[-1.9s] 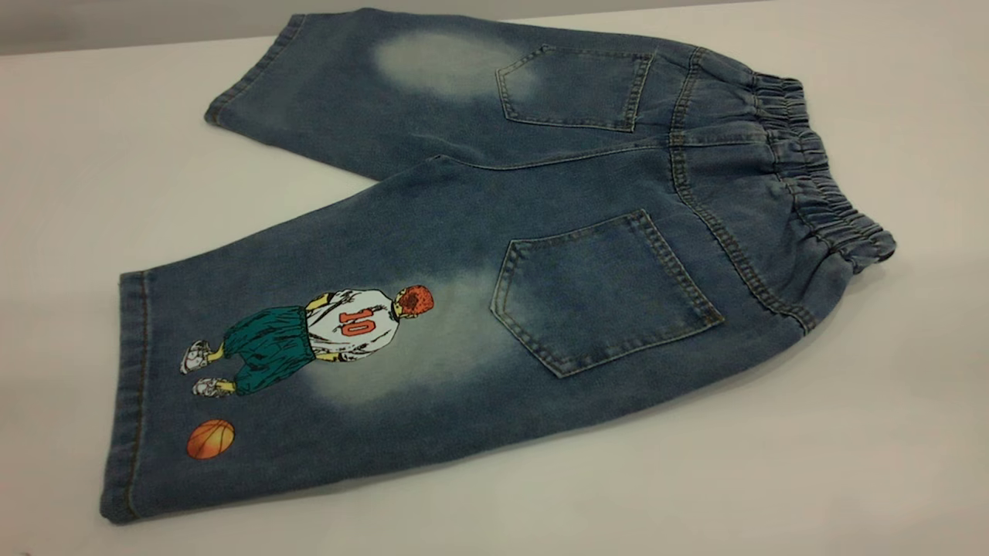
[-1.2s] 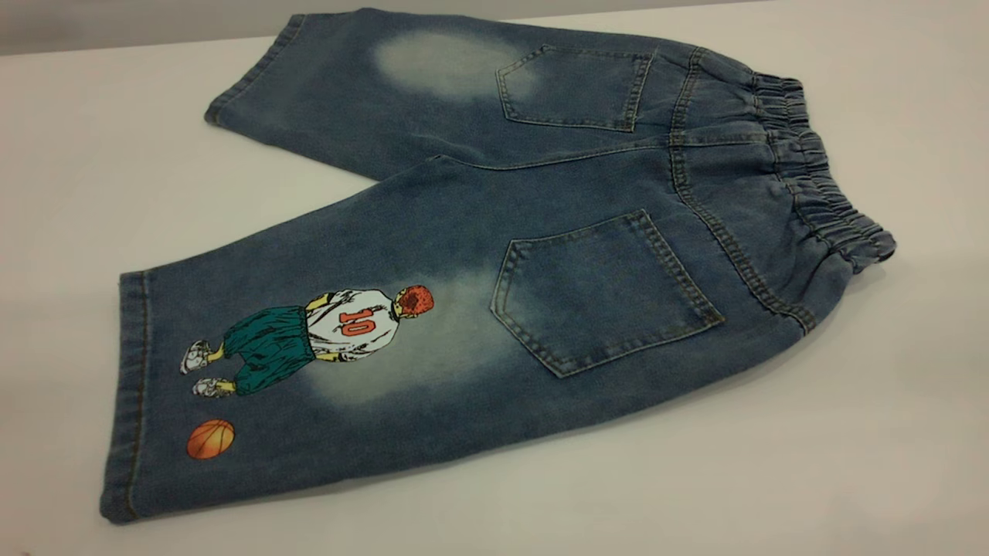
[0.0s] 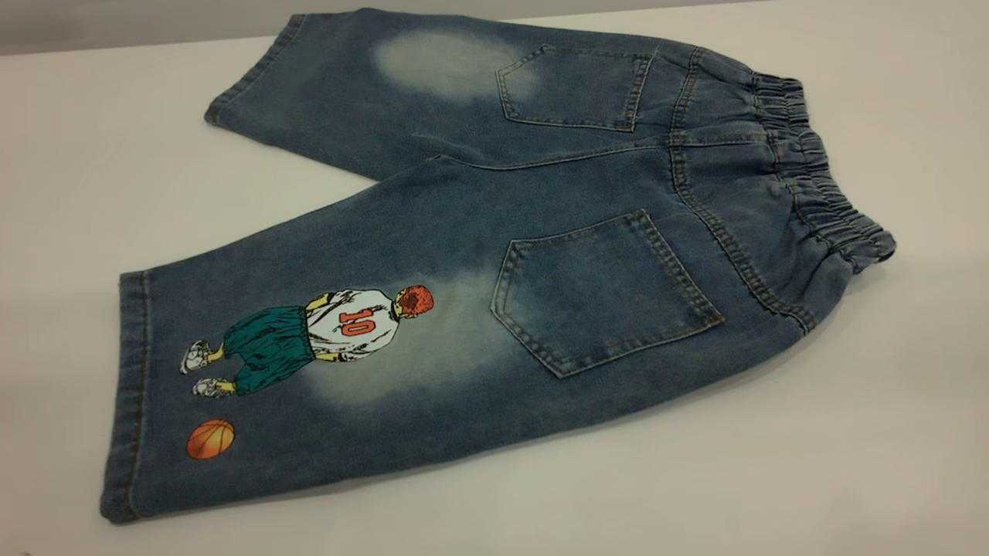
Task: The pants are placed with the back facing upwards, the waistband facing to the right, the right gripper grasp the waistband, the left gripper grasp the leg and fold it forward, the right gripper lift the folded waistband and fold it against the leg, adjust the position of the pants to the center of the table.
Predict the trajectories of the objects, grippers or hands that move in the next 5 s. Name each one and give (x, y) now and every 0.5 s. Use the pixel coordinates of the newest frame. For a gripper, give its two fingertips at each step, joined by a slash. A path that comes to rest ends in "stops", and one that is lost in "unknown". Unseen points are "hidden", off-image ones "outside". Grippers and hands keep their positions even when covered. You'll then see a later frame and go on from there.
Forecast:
robot's right gripper: outside outside outside outside (916, 206)/(978, 221) (864, 223)/(914, 243) (882, 219)/(918, 256) (850, 258)/(882, 295) (832, 249)/(860, 284) (839, 254)/(843, 258) (824, 230)/(826, 234)

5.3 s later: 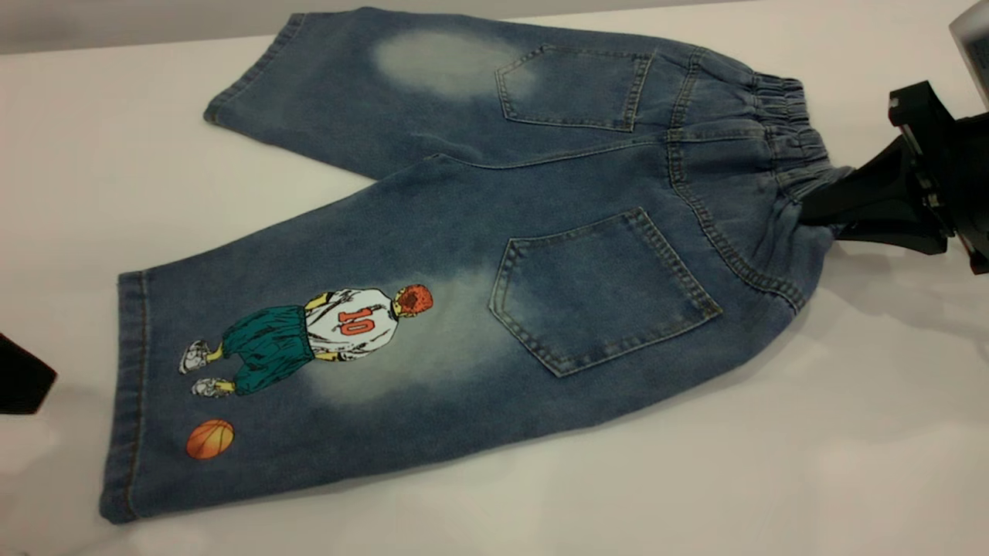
blue denim pants: (494, 247) (494, 247) (494, 247) (494, 247) (494, 247) (494, 248) (492, 251) (487, 255) (485, 245) (477, 184) (459, 117)
robot's left gripper: outside/(4, 400) (7, 435)/(38, 464) (55, 471)/(83, 504) (77, 438)/(106, 469) (130, 469)/(153, 506) (131, 466)/(155, 502) (129, 485)/(152, 522) (137, 509)/(144, 519) (138, 457)/(140, 460) (152, 207)/(155, 210) outside
robot's right gripper: (824, 226)/(826, 230) (824, 225)/(826, 229) (824, 225)/(826, 229) (823, 224)/(826, 228) (823, 223)/(826, 228) (823, 223)/(826, 228) (823, 223)/(826, 228) (820, 218)/(823, 223) (818, 179)/(820, 185) (841, 97)/(843, 103) (854, 43)/(855, 51)

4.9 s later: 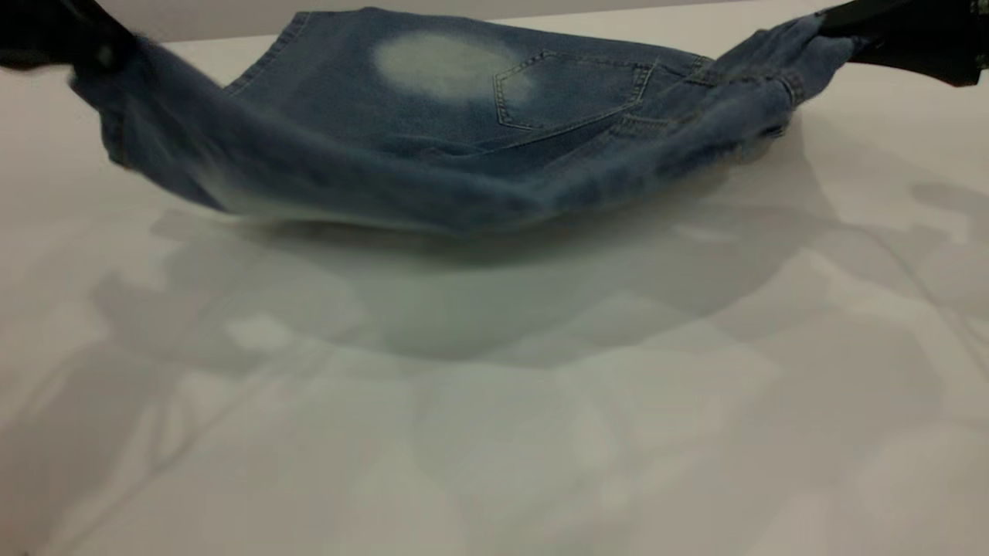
blue denim pants: (460, 128) (457, 83) (476, 82) (490, 84) (499, 87) (503, 90) (501, 102) (513, 119) stops
robot's left gripper: (102, 35)/(105, 38) outside outside outside outside outside outside outside outside/(279, 17) outside outside
robot's right gripper: (854, 44)/(855, 52) (858, 25)/(859, 33) (884, 20)/(884, 28) (881, 24)/(881, 31) (877, 38)/(877, 46) (872, 20)/(871, 28) (851, 16)/(853, 32) outside outside/(802, 6) (788, 92)/(807, 146) (803, 116)/(829, 163)

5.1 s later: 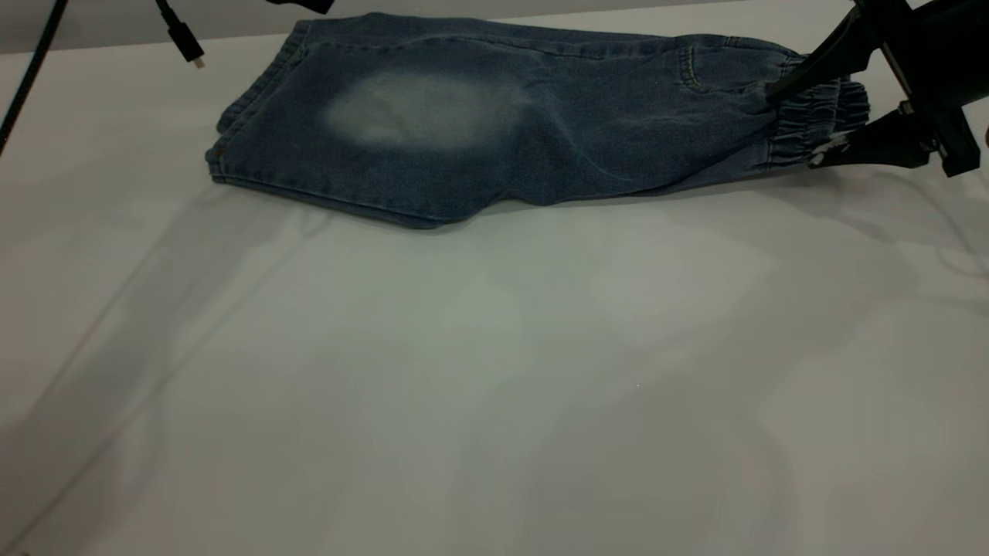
blue denim pants: (513, 119) (513, 119) (513, 119) (498, 114) (484, 108) (500, 121) (517, 135) (528, 145) (520, 145) (526, 151) (537, 160)
robot's left gripper: outside outside outside outside (402, 17)/(424, 36) (520, 116)/(540, 140) (621, 162)/(644, 188) (555, 92)/(578, 115) (480, 129)/(500, 150) (515, 178)/(534, 200) (514, 111)/(535, 133)
robot's right gripper: (805, 116)/(831, 163) (800, 128)/(835, 187) (797, 95)/(825, 153) (792, 103)/(806, 142) (770, 43)/(772, 54) outside outside outside outside outside outside

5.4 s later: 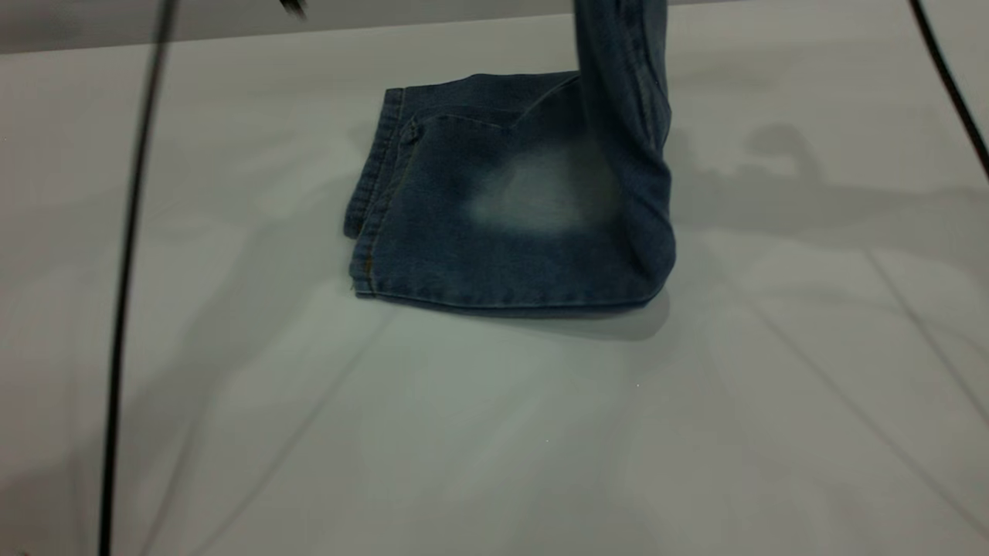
blue denim pants: (547, 167) (522, 181) (506, 194) (492, 204) (480, 206) (474, 208) (471, 208) (471, 208) (471, 208) (471, 208) (468, 216)
robot's right gripper: outside outside (477, 101)/(486, 107) (450, 73)/(461, 80) (412, 44)/(459, 76) (307, 4)/(368, 44) (439, 90)/(501, 103) (494, 88)/(553, 97) (455, 129)/(510, 147) (452, 149)/(506, 166) (465, 191)/(523, 192)

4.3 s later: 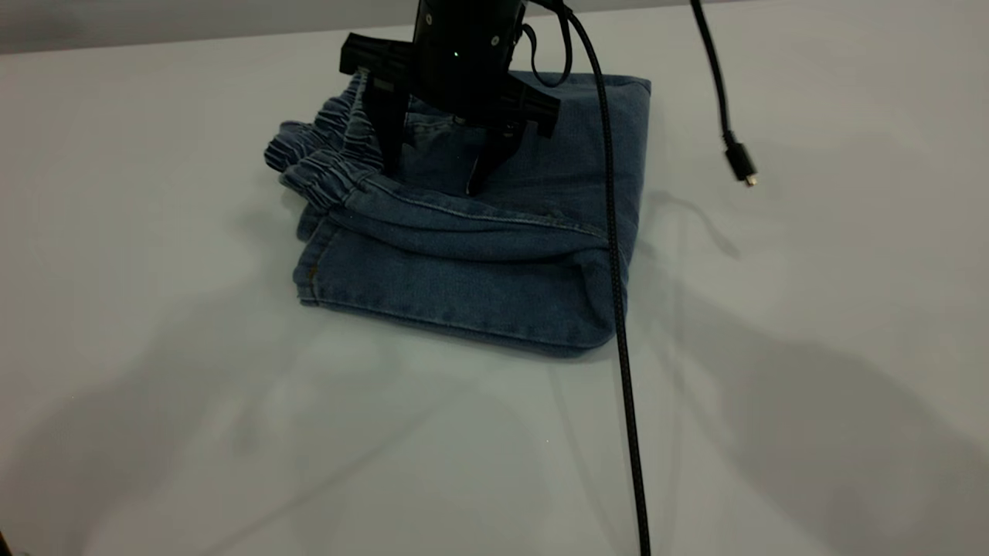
blue denim pants: (471, 208) (471, 209) (462, 227) (469, 234) (484, 236) (501, 237) stops
robot's right gripper: (451, 146)/(505, 165) (461, 174)/(518, 182) (453, 221)/(512, 210) (498, 222)/(549, 195) (537, 255)/(577, 223) (526, 183)/(570, 152) outside outside outside stops

